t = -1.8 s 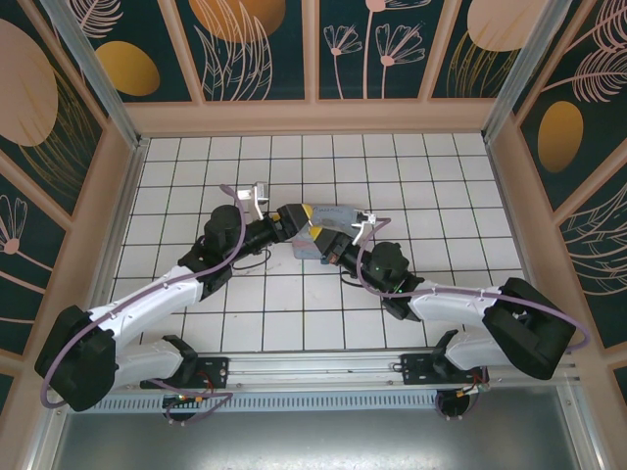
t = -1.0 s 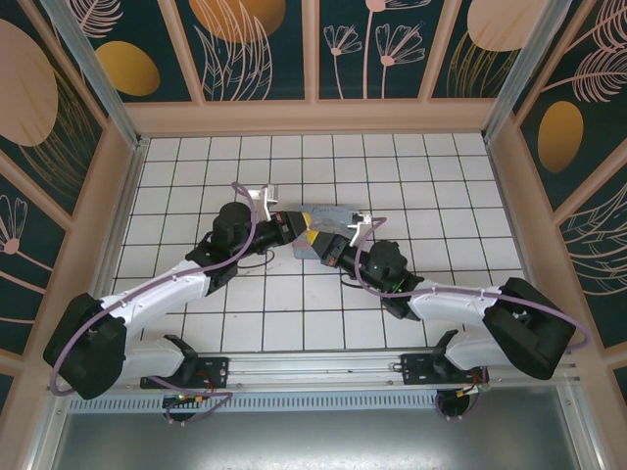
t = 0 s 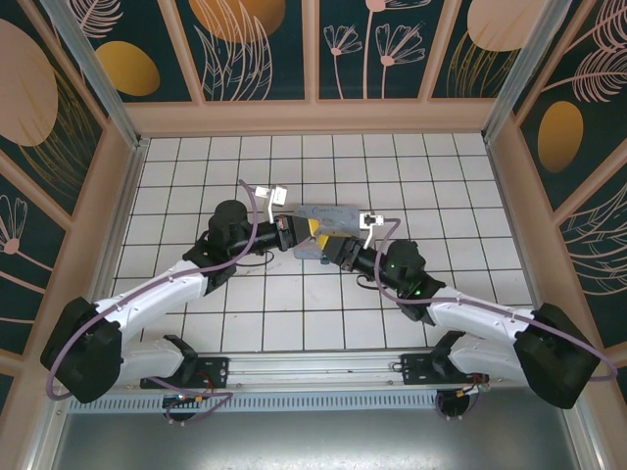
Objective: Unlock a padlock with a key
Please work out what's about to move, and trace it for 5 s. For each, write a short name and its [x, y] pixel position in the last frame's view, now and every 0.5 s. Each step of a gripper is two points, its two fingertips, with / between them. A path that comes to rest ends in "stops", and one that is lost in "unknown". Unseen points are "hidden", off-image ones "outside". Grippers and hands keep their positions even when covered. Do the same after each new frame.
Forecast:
small silver key: [315, 237] [309, 230] [302, 222] [298, 219] [297, 222] [299, 224] [303, 227] [307, 230] [306, 236] [307, 249] [313, 286]
robot's left gripper: [318, 219]/[319, 219] [317, 217]/[318, 217] [304, 201]/[305, 201] [300, 208]/[300, 208] [299, 211]/[299, 210] [298, 213]/[298, 213] [291, 224]/[302, 202] [299, 217]/[301, 214] [303, 218]/[305, 213] [290, 228]/[299, 214] [279, 232]/[293, 217]
robot's right gripper: [319, 237]/[324, 235] [312, 241]/[317, 239] [312, 237]/[320, 233] [300, 228]/[311, 226] [294, 228]/[306, 227] [303, 226]/[303, 226] [314, 228]/[314, 228] [312, 230]/[312, 230] [310, 232]/[310, 232] [313, 245]/[314, 245] [318, 290]/[318, 290]

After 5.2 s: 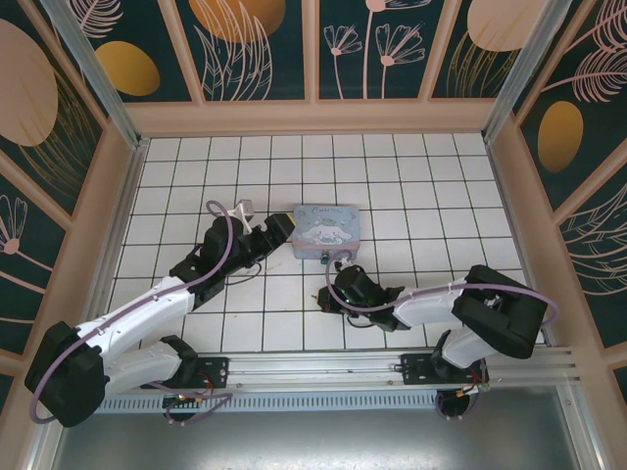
robot's right gripper: [318, 296]/[318, 296] [310, 288]/[322, 288] [304, 289]/[314, 287] [319, 290]/[334, 290] [334, 288]/[340, 290] [322, 293]/[332, 296] [330, 297]/[330, 297] [321, 295]/[321, 295] [318, 292]/[338, 296] [310, 300]/[322, 301] [305, 305]/[314, 305]

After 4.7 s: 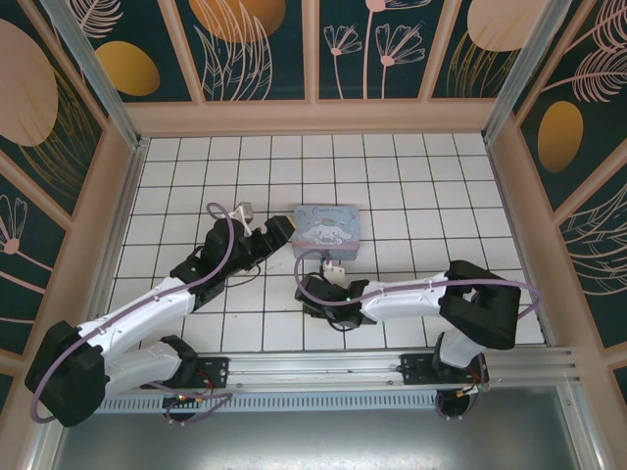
robot's left gripper: [277, 235]/[292, 219] [277, 235]/[292, 219] [277, 235]/[292, 219] [277, 235]/[292, 219] [267, 231]/[282, 213] [257, 227]/[272, 208] [257, 229]/[269, 210] [256, 233]/[269, 214] [256, 235]/[270, 217] [261, 240]/[277, 223] [263, 241]/[279, 224]
robot's right gripper: [309, 301]/[320, 301] [301, 311]/[309, 311] [297, 308]/[309, 308] [298, 285]/[310, 286] [298, 295]/[310, 298] [298, 298]/[311, 301] [301, 300]/[309, 302] [303, 299]/[303, 300] [310, 300]/[310, 300] [319, 294]/[319, 294] [312, 297]/[321, 298]

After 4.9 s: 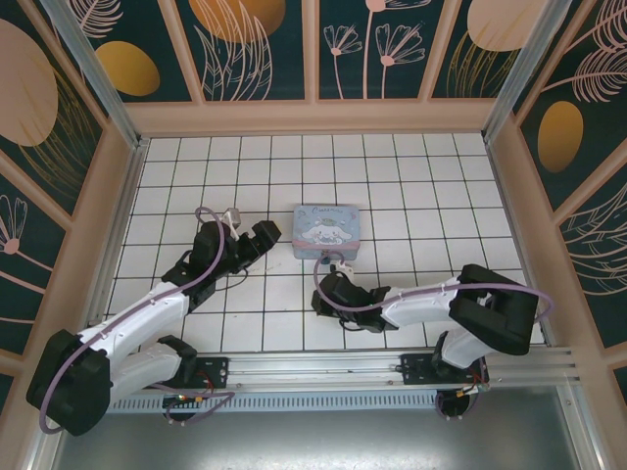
robot's right gripper: [315, 298]/[320, 298] [314, 295]/[329, 296] [306, 305]/[317, 305] [308, 314]/[319, 314] [291, 304]/[301, 304] [293, 294]/[308, 291] [305, 304]/[320, 296] [304, 304]/[315, 296] [308, 301]/[308, 301] [316, 299]/[316, 299] [325, 291]/[326, 291]

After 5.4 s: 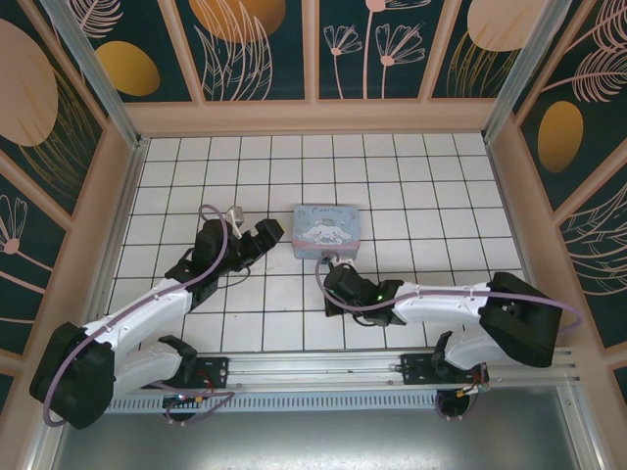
robot's right gripper: [327, 295]/[327, 295] [316, 302]/[328, 298] [320, 303]/[334, 301] [318, 307]/[332, 305] [311, 297]/[324, 294] [305, 304]/[320, 299] [310, 304]/[327, 300] [310, 307]/[327, 303] [310, 306]/[325, 302] [311, 302]/[326, 297] [311, 300]/[324, 296]

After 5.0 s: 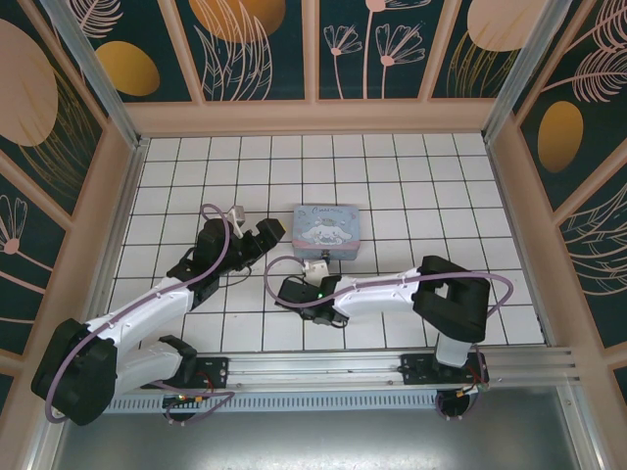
robot's right gripper: [311, 300]/[324, 296] [314, 301]/[314, 301] [315, 301]/[316, 301] [322, 294]/[322, 294] [305, 301]/[320, 298] [316, 302]/[335, 301] [317, 310]/[335, 315] [318, 311]/[335, 317] [321, 314]/[334, 318] [312, 313]/[313, 313] [317, 300]/[317, 300]

